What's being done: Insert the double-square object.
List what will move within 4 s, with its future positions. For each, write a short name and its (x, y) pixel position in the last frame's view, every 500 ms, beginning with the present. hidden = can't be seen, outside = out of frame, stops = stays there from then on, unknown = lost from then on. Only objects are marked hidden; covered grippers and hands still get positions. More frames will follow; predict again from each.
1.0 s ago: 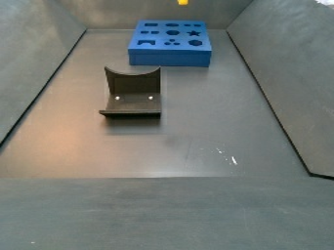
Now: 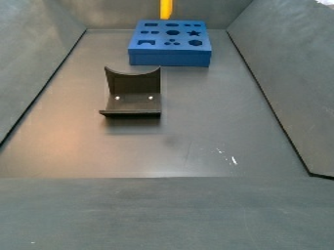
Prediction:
yellow double-square peg: (166, 9) (166, 10) (165, 11) (160, 12) (156, 9) (151, 9) (146, 10) (149, 13) (151, 15)

